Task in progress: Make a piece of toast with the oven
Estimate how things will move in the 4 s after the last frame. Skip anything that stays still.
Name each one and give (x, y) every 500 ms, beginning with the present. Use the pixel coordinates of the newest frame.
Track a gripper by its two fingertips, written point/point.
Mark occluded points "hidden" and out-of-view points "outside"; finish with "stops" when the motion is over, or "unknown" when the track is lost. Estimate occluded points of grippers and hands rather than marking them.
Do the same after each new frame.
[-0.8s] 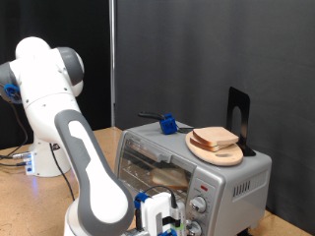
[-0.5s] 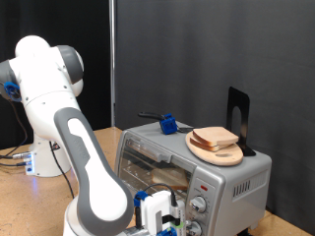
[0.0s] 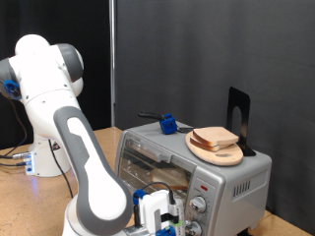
gripper: (189, 232)/(189, 227) (190, 232)/(189, 228) (190, 232)/(189, 228) (191, 234)/(189, 226) outside/(186, 217) outside/(185, 213) outside/(185, 215) outside/(183, 213) outside/(151, 205)

